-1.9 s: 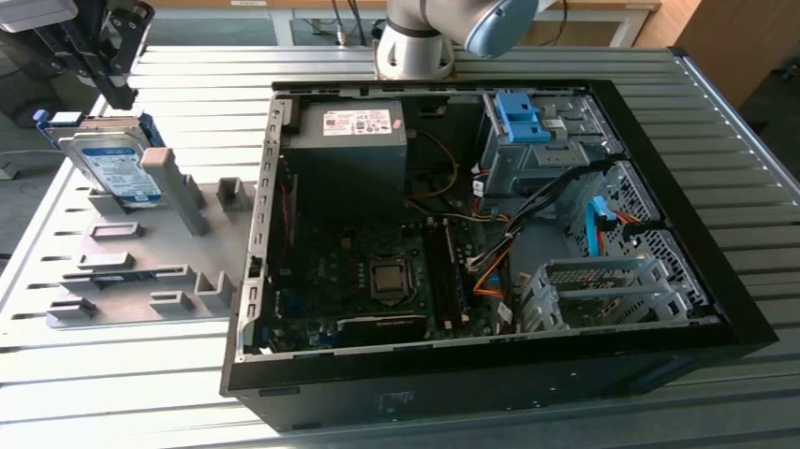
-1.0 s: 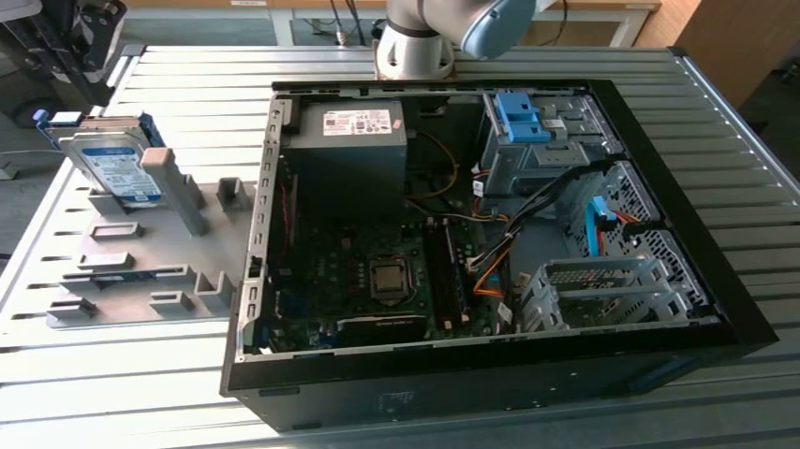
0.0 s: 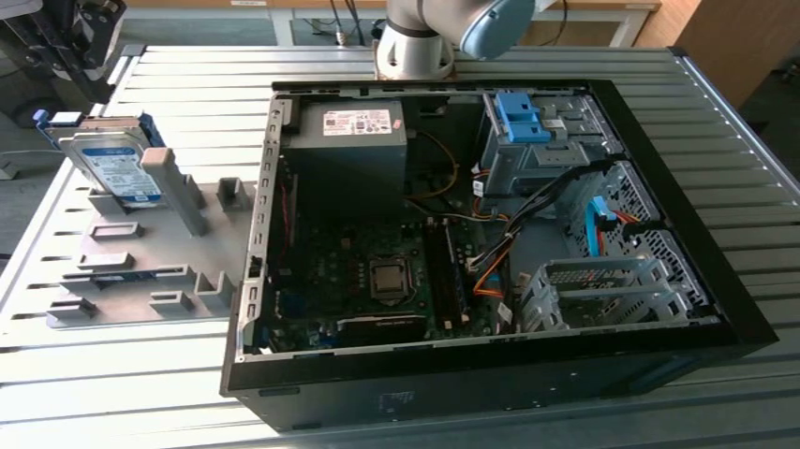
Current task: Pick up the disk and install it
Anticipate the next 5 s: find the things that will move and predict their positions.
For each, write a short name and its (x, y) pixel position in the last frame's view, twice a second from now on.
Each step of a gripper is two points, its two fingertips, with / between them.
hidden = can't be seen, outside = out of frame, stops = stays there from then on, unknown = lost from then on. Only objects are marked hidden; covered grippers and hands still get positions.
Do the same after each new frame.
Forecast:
gripper: (104, 98)/(103, 98) (104, 98)/(103, 97) (102, 98)/(101, 98) (88, 97)/(87, 97) (72, 94)/(71, 94) (68, 93)/(67, 93) (68, 93)/(67, 93) (67, 93)/(67, 93) (59, 93)/(58, 93) (48, 90)/(47, 90) (47, 87)/(46, 87)

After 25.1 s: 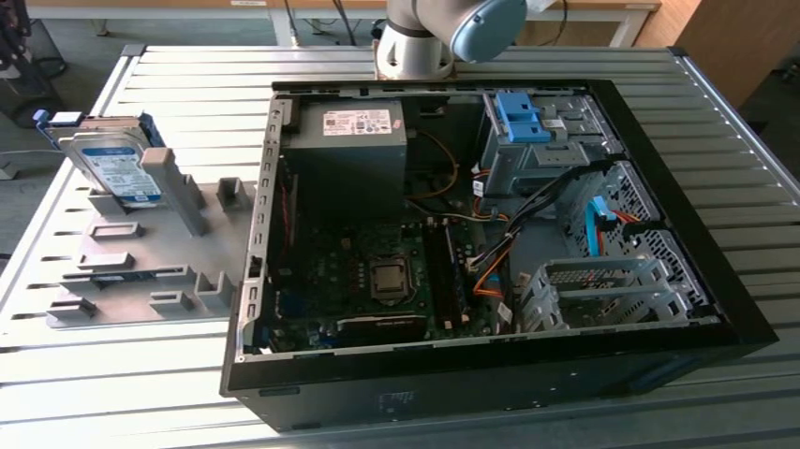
gripper: (34, 92)/(34, 92) (35, 92)/(35, 93) (35, 92)/(35, 93) (35, 92)/(35, 93) (40, 86)/(31, 99) (43, 86)/(32, 102) (46, 91)/(35, 107) (51, 96)/(40, 112) (57, 92)/(40, 116) (61, 96)/(44, 120) (64, 99)/(48, 122)

